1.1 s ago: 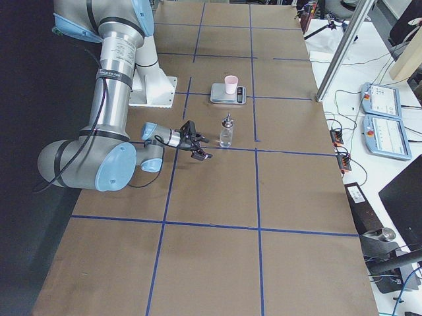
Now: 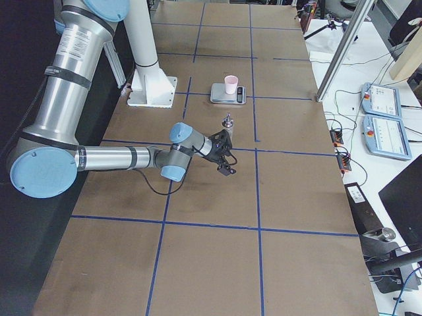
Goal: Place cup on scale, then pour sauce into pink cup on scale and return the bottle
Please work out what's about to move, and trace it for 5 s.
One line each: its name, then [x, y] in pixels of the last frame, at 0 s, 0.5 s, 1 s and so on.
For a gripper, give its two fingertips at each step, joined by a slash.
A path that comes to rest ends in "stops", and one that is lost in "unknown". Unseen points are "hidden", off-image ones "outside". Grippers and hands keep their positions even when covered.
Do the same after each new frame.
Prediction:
robot's right gripper: [231, 156]/[235, 172] [246, 164]/[250, 182] [256, 174]/[263, 194] [234, 200]/[236, 222] [227, 205]/[228, 227] [230, 201]/[232, 223] stops

